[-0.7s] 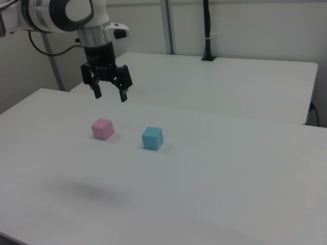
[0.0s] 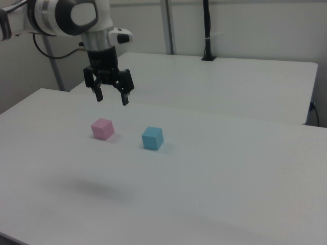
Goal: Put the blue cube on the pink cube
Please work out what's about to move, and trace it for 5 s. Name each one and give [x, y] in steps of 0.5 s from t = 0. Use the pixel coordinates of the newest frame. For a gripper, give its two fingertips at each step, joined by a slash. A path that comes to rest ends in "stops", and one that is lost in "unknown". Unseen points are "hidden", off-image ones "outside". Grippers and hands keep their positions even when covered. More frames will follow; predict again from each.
blue cube: [153, 138] [153, 138] [153, 138] [150, 131] [146, 114] [126, 113] [98, 119] [98, 118] [100, 117] stops
gripper: [125, 104]/[102, 101] [147, 111]/[125, 109] [162, 133]/[142, 131] [163, 142]/[145, 140] [161, 127]/[149, 126] [124, 104]/[113, 103] [104, 122]/[94, 121] [104, 120]/[94, 118] [107, 120]/[97, 118] [112, 116]/[96, 112] [116, 97]/[98, 92]

